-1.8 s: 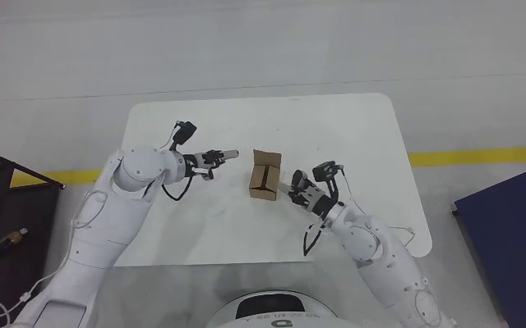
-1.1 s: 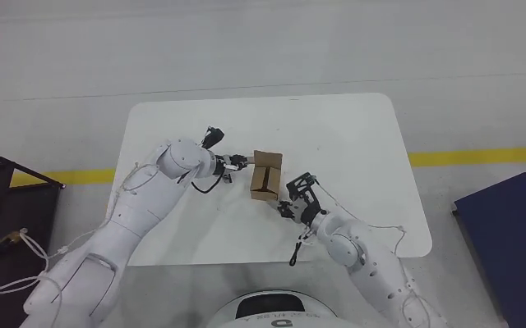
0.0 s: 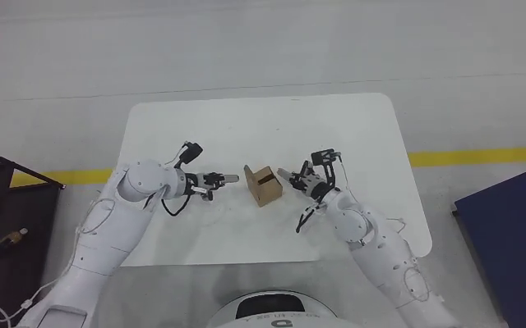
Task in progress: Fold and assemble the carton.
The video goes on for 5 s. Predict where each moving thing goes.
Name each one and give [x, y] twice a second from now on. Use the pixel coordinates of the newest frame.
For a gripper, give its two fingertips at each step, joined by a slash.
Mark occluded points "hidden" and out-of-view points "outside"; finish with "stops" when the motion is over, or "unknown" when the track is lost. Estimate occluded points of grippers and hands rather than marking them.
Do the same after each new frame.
small brown cardboard carton: [264, 186] [261, 188] [261, 189] [264, 189] [262, 191] [262, 193] [262, 193] [260, 193] [258, 192] [255, 191] [253, 189]
left gripper: [238, 177]/[237, 180] [243, 180]/[242, 184] [249, 179]/[247, 182] [253, 182]/[252, 184] [257, 183]/[255, 185] [257, 185]/[255, 188] [257, 188]/[254, 190] [257, 188]/[255, 190] [258, 189]/[256, 191] [258, 190]/[256, 192] [246, 169]/[244, 172]
right gripper: [278, 170]/[279, 173] [270, 170]/[271, 173] [271, 173]/[272, 177] [280, 174]/[281, 177] [276, 178]/[276, 182] [281, 178]/[281, 182] [279, 187]/[279, 190] [265, 194]/[266, 197] [261, 194]/[262, 197] [259, 193]/[260, 196] [264, 185]/[265, 188]

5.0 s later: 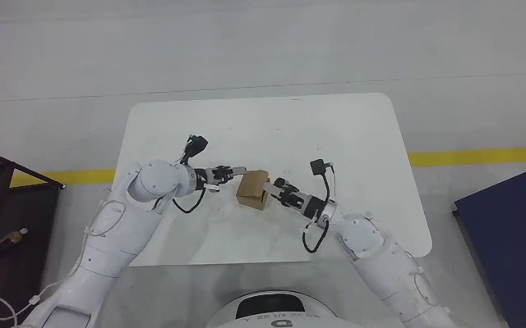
small brown cardboard carton: [253, 189] [253, 189] [252, 189] [251, 190] [251, 190] [254, 190] [256, 192] [261, 194] stops
left gripper: [246, 169]/[244, 172] [232, 175]/[230, 179] [236, 182]/[234, 185] [239, 183]/[237, 186] [240, 181]/[239, 185] [235, 165]/[233, 168] [243, 172]/[241, 175] [249, 182]/[247, 185] [245, 174]/[237, 190] [255, 183]/[247, 200] [260, 185]/[252, 203]
right gripper: [264, 185]/[265, 188] [257, 186]/[259, 189] [246, 190]/[248, 192] [238, 191]/[240, 193] [236, 190]/[239, 192] [247, 187]/[250, 189] [267, 190]/[269, 192] [267, 187]/[268, 189] [277, 183]/[277, 186] [278, 185]/[278, 188] [282, 188]/[282, 191]

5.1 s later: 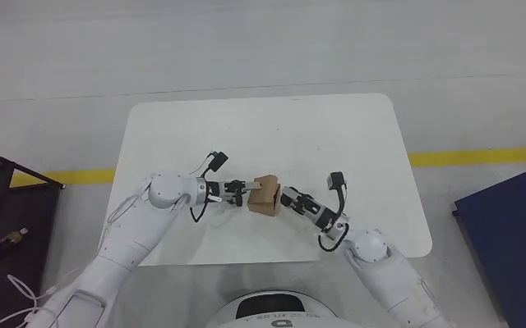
right gripper: [283, 189]/[283, 192] [285, 194]/[285, 197] [280, 195]/[280, 198] [278, 195]/[278, 198] [279, 195]/[279, 198] [275, 196]/[276, 200] [275, 199]/[275, 202] [276, 195]/[276, 198] [270, 195]/[271, 198] [267, 194]/[268, 197] [266, 193]/[267, 196]

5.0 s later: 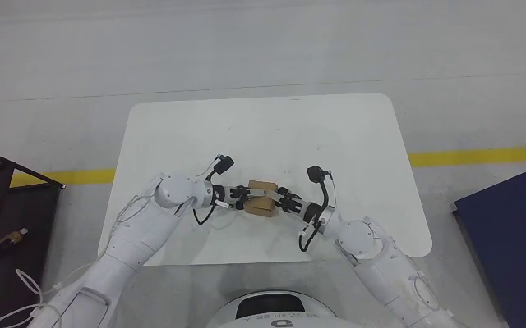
left gripper: [265, 193]/[255, 207] [265, 191]/[255, 207] [267, 192]/[256, 207] [267, 192]/[256, 207] [267, 192]/[256, 207] [267, 192]/[256, 207] [266, 192]/[256, 206] [265, 191]/[255, 205] [247, 172]/[239, 188] [206, 130]/[203, 153] [187, 125]/[186, 150]
right gripper: [266, 193]/[267, 196] [278, 190]/[278, 194] [280, 194]/[280, 197] [277, 194]/[277, 197] [275, 195]/[275, 198] [274, 194]/[274, 197] [271, 191]/[272, 194] [271, 190]/[272, 194] [270, 187]/[270, 190] [264, 182]/[264, 185] [253, 190]/[254, 192]

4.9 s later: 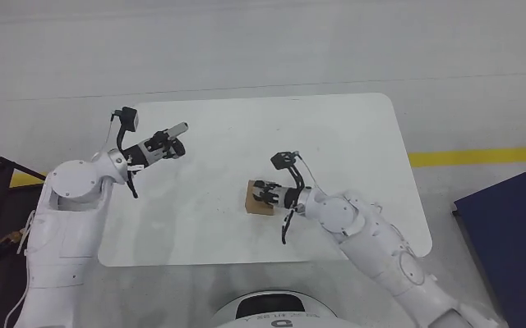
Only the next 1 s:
right gripper: [253, 189]/[254, 192] [253, 191]/[254, 194] [272, 196]/[272, 198]

